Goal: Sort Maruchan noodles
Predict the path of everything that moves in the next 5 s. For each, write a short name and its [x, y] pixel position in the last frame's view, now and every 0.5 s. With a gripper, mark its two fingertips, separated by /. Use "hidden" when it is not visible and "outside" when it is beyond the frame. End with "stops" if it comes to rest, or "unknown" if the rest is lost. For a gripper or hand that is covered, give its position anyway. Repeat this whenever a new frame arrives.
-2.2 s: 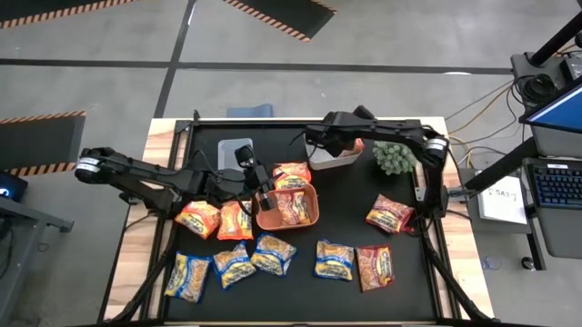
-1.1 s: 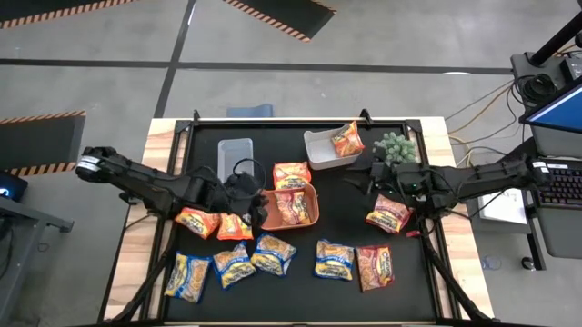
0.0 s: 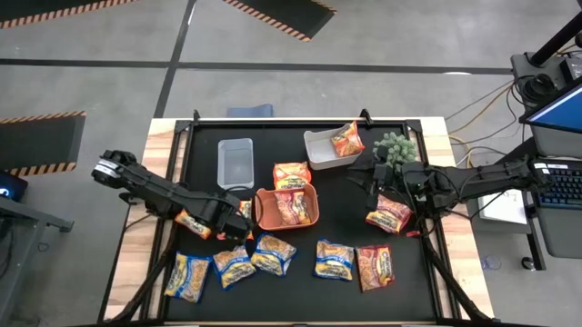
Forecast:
left gripper: [241, 211]/[234, 238] [238, 210]/[231, 236] [238, 213]/[232, 233] [241, 217]/[237, 230] [242, 220]/[240, 227] [240, 214]/[241, 225] [227, 208]/[247, 222] [222, 210]/[244, 224] [228, 207]/[240, 225] [234, 205]/[237, 226] [240, 203]/[234, 226]
right gripper: [347, 168]/[345, 178] [347, 168]/[345, 178] [347, 168]/[345, 178] [347, 168]/[345, 178] [347, 168]/[345, 178] [346, 168]/[344, 178] [334, 173]/[332, 178] [326, 174]/[326, 179] [333, 173]/[333, 178] [340, 172]/[339, 177] [347, 171]/[346, 175]

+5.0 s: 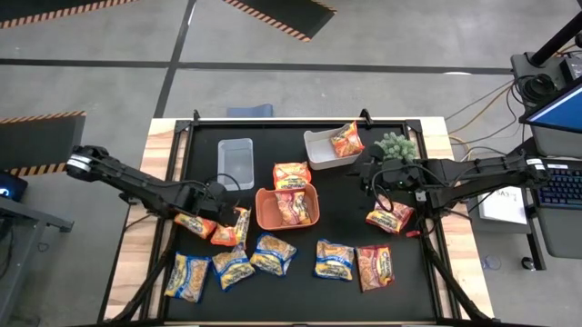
orange noodle packet: [230, 226] [234, 226] [234, 229] [238, 226] [242, 222] [245, 219] [247, 219] [248, 218] [246, 217] [247, 214] [263, 193]
left gripper: [240, 203]/[234, 226] [238, 205]/[234, 224] [242, 214]/[239, 226] [243, 212]/[243, 225] [244, 208]/[246, 224] [245, 205]/[249, 223] [245, 207]/[248, 221] [245, 207]/[248, 220] [243, 204]/[249, 218] [235, 191]/[245, 198] [226, 168]/[239, 170]
right gripper: [347, 171]/[346, 175] [347, 171]/[346, 175] [347, 171]/[346, 175] [330, 176]/[329, 182] [308, 182]/[308, 191] [285, 188]/[285, 200] [258, 193]/[260, 212] [244, 202]/[249, 220] [244, 208]/[247, 216] [248, 207]/[250, 210] [267, 185]/[268, 189]

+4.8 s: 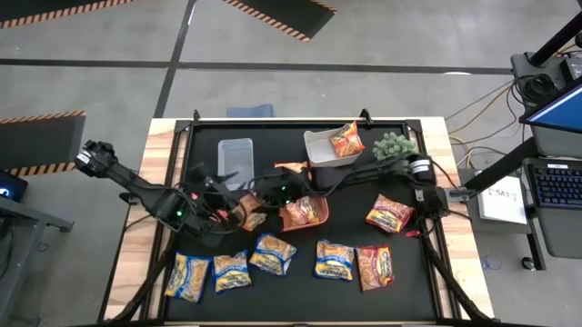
orange noodle packet: [250, 212] [283, 164] [308, 156] [333, 147] [343, 144] [341, 145] stops
left gripper: [224, 175]/[239, 173] [228, 158]/[239, 166] [230, 160]/[241, 167] [231, 161]/[243, 169] [232, 162]/[244, 169] [232, 162]/[244, 169] [232, 162]/[244, 169] [233, 162]/[244, 170] [231, 169]/[246, 175] [227, 179]/[248, 182] [227, 198]/[248, 202]
right gripper: [251, 202]/[253, 205] [290, 161]/[292, 164] [310, 151]/[312, 153] [329, 140]/[333, 142] [337, 136]/[341, 138] [332, 142]/[342, 141] [329, 146]/[345, 143] [332, 144]/[346, 147] [336, 151]/[343, 160] [339, 165]/[338, 178] [341, 174]/[338, 188]

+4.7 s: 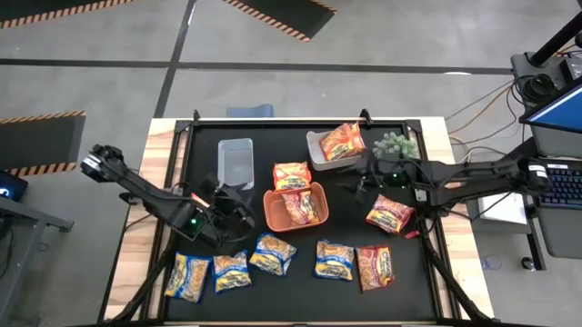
blue noodle packet: [231, 272] [231, 272] [231, 272] [231, 272] [231, 271] [228, 270] [227, 266] [233, 251] [241, 227] [253, 204] [257, 199]
left gripper: [226, 183]/[248, 184] [228, 208]/[249, 214] [230, 232]/[249, 243] [228, 251]/[247, 265] [222, 257]/[242, 271] [220, 258]/[236, 271] [224, 257]/[232, 265] [229, 246]/[234, 251] [236, 227]/[240, 231] [246, 209]/[250, 213] [251, 204]/[254, 207]
right gripper: [340, 171]/[336, 185] [341, 177]/[339, 190] [342, 183]/[341, 195] [342, 187]/[342, 199] stops

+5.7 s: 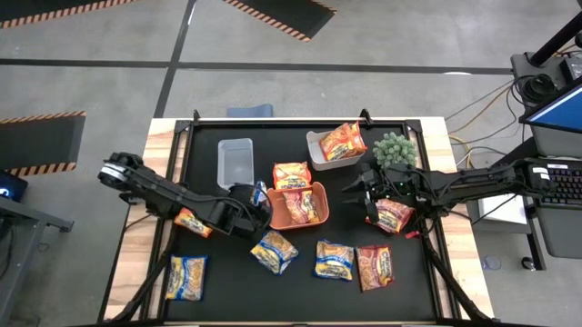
blue noodle packet: [258, 198] [257, 197] [255, 196] [260, 188] [302, 219] [302, 214] [300, 213] [299, 213] [305, 212] [313, 210] [321, 209]
left gripper: [255, 202]/[258, 204] [254, 201]/[257, 203] [251, 199]/[255, 202] [252, 193]/[256, 197] [283, 222]/[283, 225] [285, 217]/[285, 221] [286, 215]/[286, 219] [286, 214]/[286, 220] [289, 212]/[289, 217] [292, 210]/[292, 213] [295, 208]/[295, 210]
right gripper: [342, 190]/[341, 202] [342, 190]/[341, 202] [342, 190]/[341, 202] [342, 190]/[341, 202] [339, 200]/[346, 216] [330, 201]/[336, 218] [315, 202]/[320, 219] [312, 204]/[315, 215] [318, 205]/[320, 213] [325, 205]/[326, 211] [333, 205]/[332, 209]

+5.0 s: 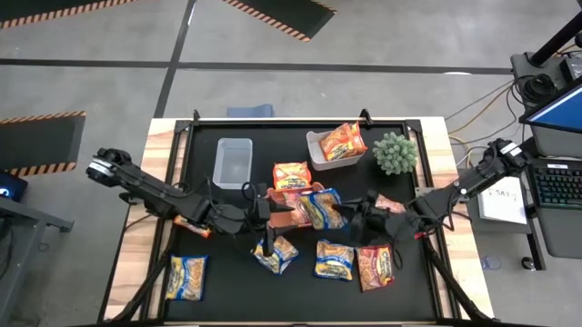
blue noodle packet: [321, 209] [322, 218] [324, 228] [323, 227] [323, 226] [323, 226] [321, 223] [317, 210] [290, 175] [267, 153] [260, 148]
left gripper: [295, 208]/[295, 210] [297, 213]/[297, 224] [300, 218]/[299, 238] [304, 218]/[306, 235] [307, 220]/[310, 229] [307, 222]/[308, 226] [306, 220]/[306, 224] [302, 211]/[302, 215] [277, 179]/[278, 182] [254, 158]/[256, 161] [246, 154]/[248, 158]
right gripper: [333, 205]/[332, 209] [335, 214]/[334, 218] [336, 223]/[336, 227] [333, 222]/[333, 226] [332, 222]/[332, 225] [332, 221]/[332, 227] [335, 218]/[332, 238] [348, 198]/[345, 218] [362, 177]/[358, 190] [356, 163]/[351, 171] [346, 154]/[342, 161]

